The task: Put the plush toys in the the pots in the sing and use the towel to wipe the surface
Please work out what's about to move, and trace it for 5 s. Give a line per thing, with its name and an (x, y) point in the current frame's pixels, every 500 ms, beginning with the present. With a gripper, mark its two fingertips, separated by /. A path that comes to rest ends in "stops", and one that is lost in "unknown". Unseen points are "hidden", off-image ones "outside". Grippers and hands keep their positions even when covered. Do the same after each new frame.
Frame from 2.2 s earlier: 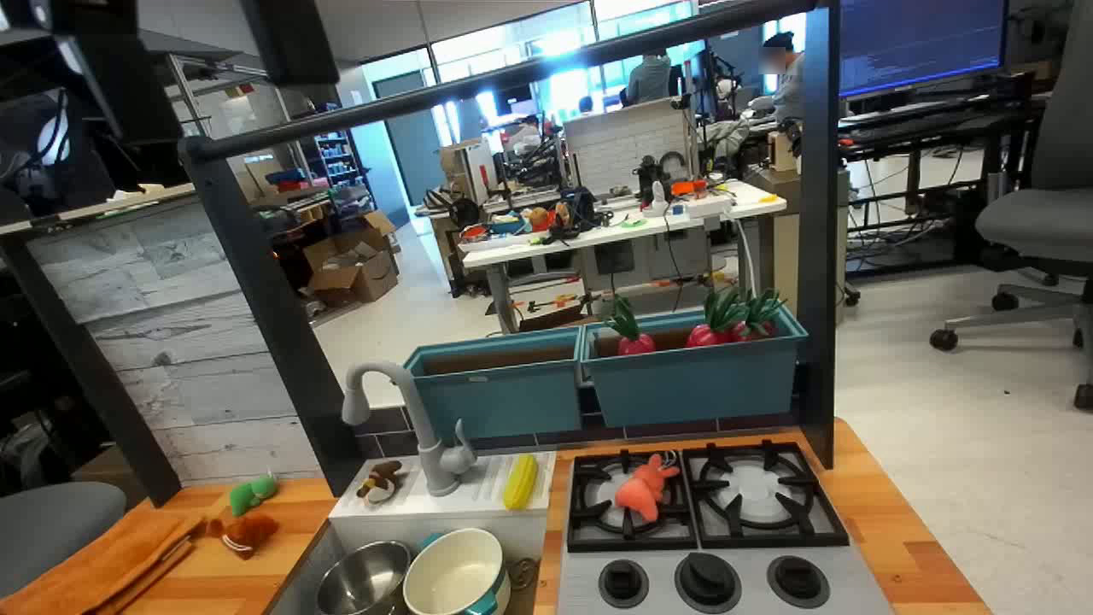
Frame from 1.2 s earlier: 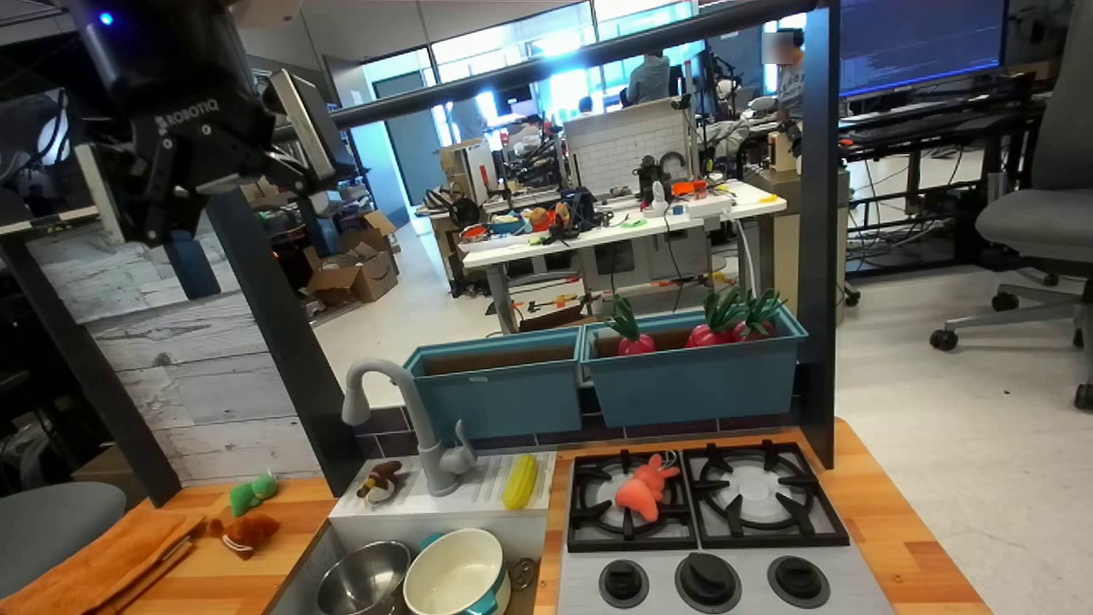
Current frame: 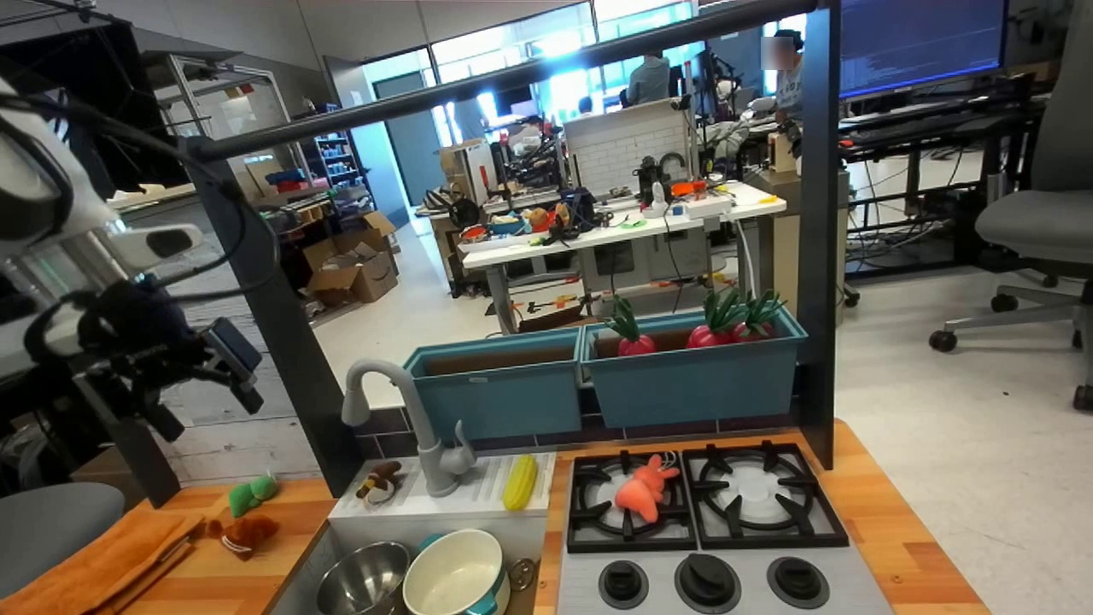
orange-brown plush toy: (246, 533) (246, 533) (246, 533) (252, 526) (266, 523) (290, 532) (323, 558) (356, 584) (367, 593) stops
gripper: (257, 407)/(184, 433) (263, 446)/(197, 469) (288, 474)/(230, 487) (267, 526)/(222, 537) (273, 539)/(261, 543) (296, 551)/(293, 552) (356, 553)/(352, 554) (346, 546)/(312, 564) (304, 457)/(255, 481) (262, 464)/(213, 477) (264, 471)/(215, 484)

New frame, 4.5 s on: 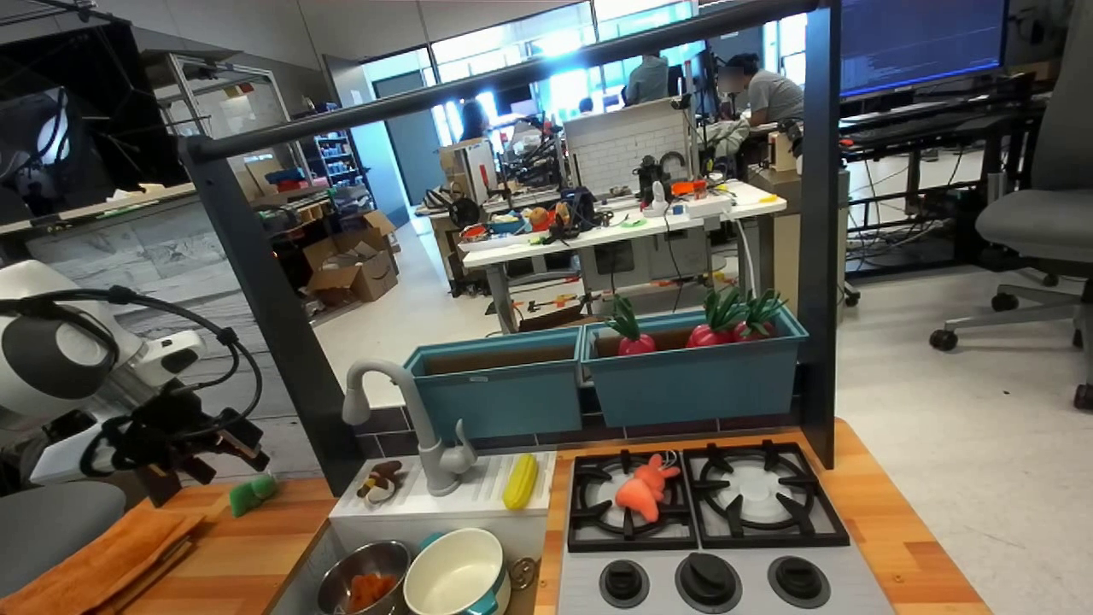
green plush toy: (251, 494) (251, 494) (251, 494) (256, 491) (258, 492) (328, 533) (404, 563) (448, 572) (467, 571) stops
gripper: (263, 465)/(214, 478) (264, 471)/(215, 484) (259, 483)/(217, 495) (260, 503)/(244, 508) (255, 509)/(250, 512) (286, 545)/(281, 548) outside (434, 581)/(428, 581) (447, 553)/(425, 553) (488, 518)/(449, 514) (553, 518)/(512, 502)

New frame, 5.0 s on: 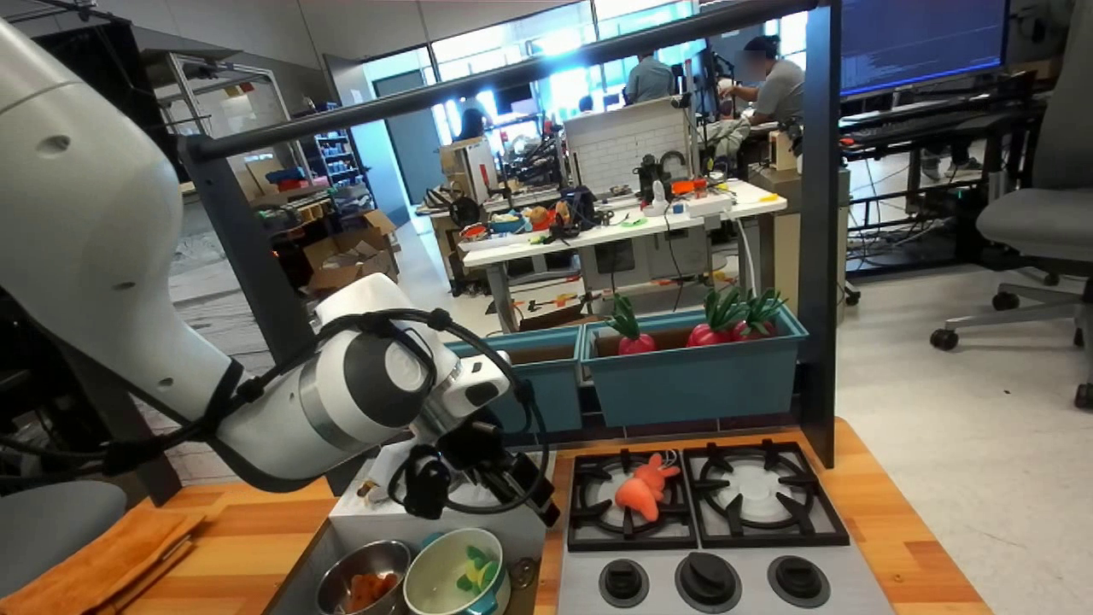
yellow toy corn: hidden hidden (533, 478) (477, 499) (422, 520) (363, 546) (327, 578) (377, 574) (391, 572) stops
gripper: (553, 518)/(512, 502) (560, 495)/(518, 481) (561, 482)/(524, 474) (552, 482)/(534, 480) (523, 491)/(510, 491) (353, 558)/(338, 559) (344, 572)/(328, 575) (386, 559)/(348, 568) (398, 508)/(343, 524) (404, 500)/(365, 517) (392, 511)/(375, 518)

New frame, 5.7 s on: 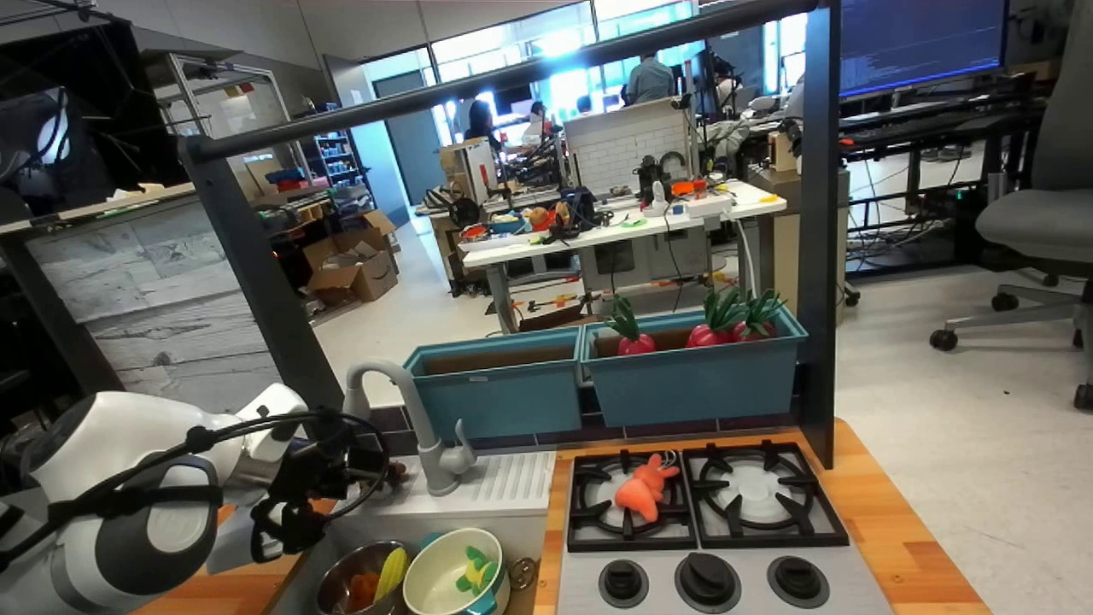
dark brown and white plush toy: (383, 480) (371, 469) (366, 468) (368, 496) (390, 526) (416, 556) (442, 586) stops
gripper: (390, 475)/(345, 492) (398, 464)/(373, 473) (395, 470)/(390, 472) (392, 500)/(387, 502) (436, 479)/(432, 480) (468, 515)/(457, 516) (482, 511)/(451, 516) (518, 498)/(482, 505) (659, 487)/(610, 470) (667, 480)/(633, 446) (639, 455)/(630, 442)

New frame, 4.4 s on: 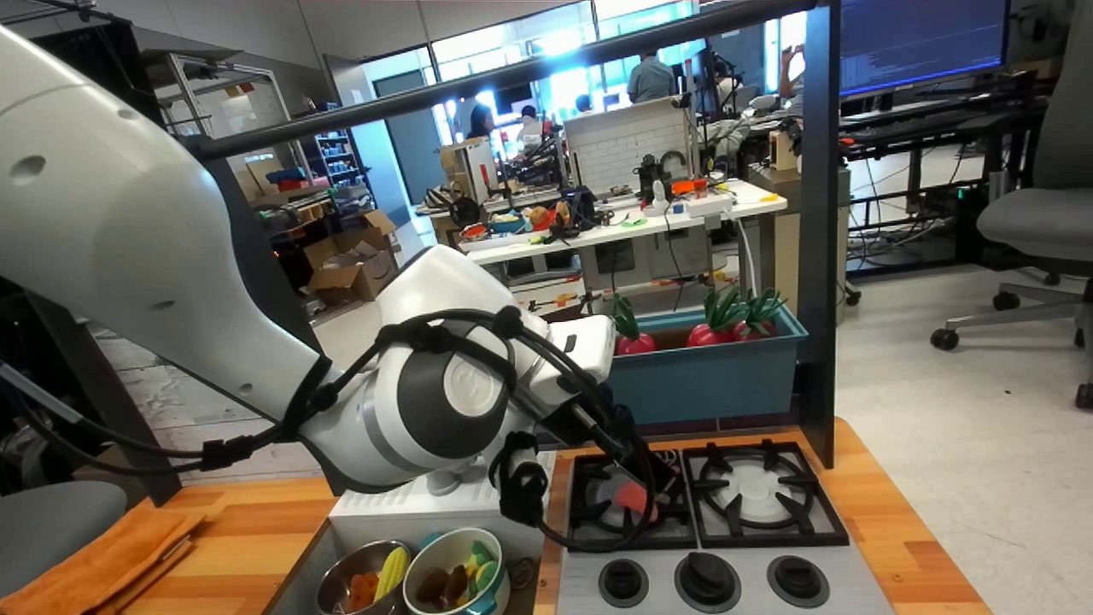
pink plush bunny: (644, 489) (641, 487) (639, 485) (638, 482) (640, 479) (641, 476) (635, 469) (555, 457) (484, 488) (459, 558) (448, 592)
gripper: (676, 486)/(635, 451) (642, 457)/(628, 438) (639, 464)/(623, 440) (638, 476)/(603, 427) (649, 492)/(611, 442) (640, 514)/(614, 478) (637, 500)/(629, 489) (556, 475)/(550, 469) (452, 507)/(446, 502) (442, 568)/(417, 555) (444, 574)/(398, 564)

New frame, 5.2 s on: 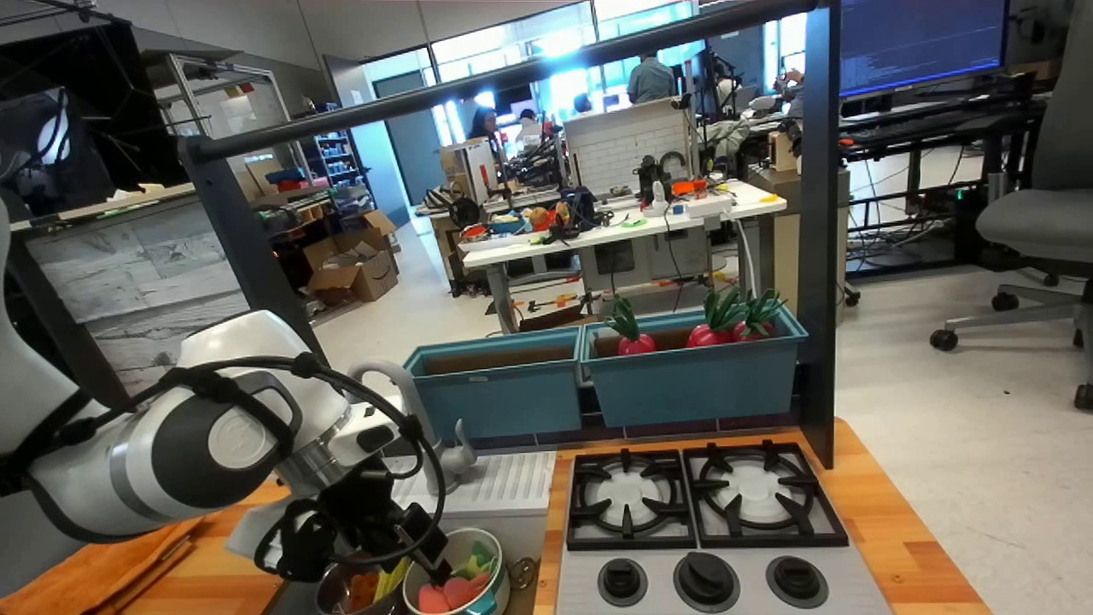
orange towel: (106, 567) (106, 567) (106, 567) (106, 567) (106, 567) (106, 567) (106, 567) (106, 567) (112, 570) (161, 565) (224, 557)
gripper: (444, 576)/(397, 567) (375, 512)/(320, 516) (266, 423)/(202, 431) (258, 490)/(190, 494) (223, 517)/(155, 510) (232, 518)/(163, 515) (158, 476)/(86, 492) (145, 520)/(75, 538) (158, 545)/(89, 562) (259, 569)/(205, 575) (311, 564)/(264, 559)

